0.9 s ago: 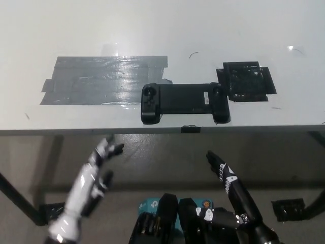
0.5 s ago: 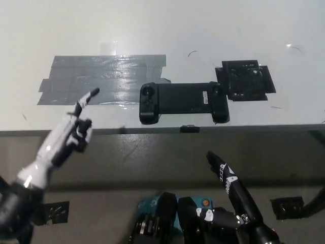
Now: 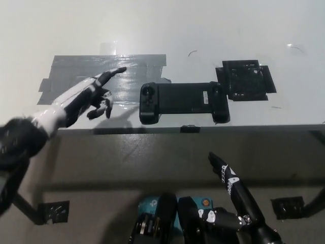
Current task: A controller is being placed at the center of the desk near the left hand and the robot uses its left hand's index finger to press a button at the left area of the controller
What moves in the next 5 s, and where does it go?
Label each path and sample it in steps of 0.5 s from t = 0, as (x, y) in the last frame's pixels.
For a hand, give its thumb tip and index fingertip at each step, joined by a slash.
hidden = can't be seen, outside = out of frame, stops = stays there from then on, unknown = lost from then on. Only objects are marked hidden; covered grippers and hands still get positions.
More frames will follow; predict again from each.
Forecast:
left robot hand: (109, 74)/(125, 69) (138, 72)/(142, 90) (139, 58)/(146, 86) (140, 59)/(146, 86) (144, 64)/(145, 89) (145, 70)/(147, 94) (147, 74)/(149, 97) (148, 75)/(151, 99) (152, 79)/(155, 104) (149, 81)/(152, 104) (146, 71)/(149, 96)
right robot hand: (189, 210)/(210, 154) (189, 210)/(210, 154) (189, 208)/(210, 148) (188, 208)/(208, 147) (187, 207)/(207, 145) (187, 205)/(206, 143) (186, 204)/(206, 142) (185, 203)/(205, 141) (185, 203)/(205, 141) (185, 202)/(205, 140) (185, 199)/(205, 137)

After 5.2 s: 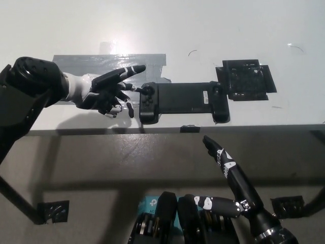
left robot hand: (145, 68)/(148, 93) (144, 73)/(146, 98) (148, 79)/(151, 102) (147, 78)/(151, 102) (143, 75)/(149, 100) (142, 75)/(146, 100) (141, 77)/(146, 100) (139, 84)/(146, 104) (136, 96)/(148, 111) (120, 126)/(149, 127) (112, 181)/(143, 172)
right robot hand: (185, 197)/(205, 136) (185, 196)/(205, 135) (185, 195)/(205, 134) (185, 194)/(205, 133) (185, 193)/(206, 132) (185, 192)/(205, 132) (185, 193)/(205, 132) (184, 195)/(203, 134) (183, 197)/(201, 135) (183, 199)/(201, 137) (183, 203)/(201, 142)

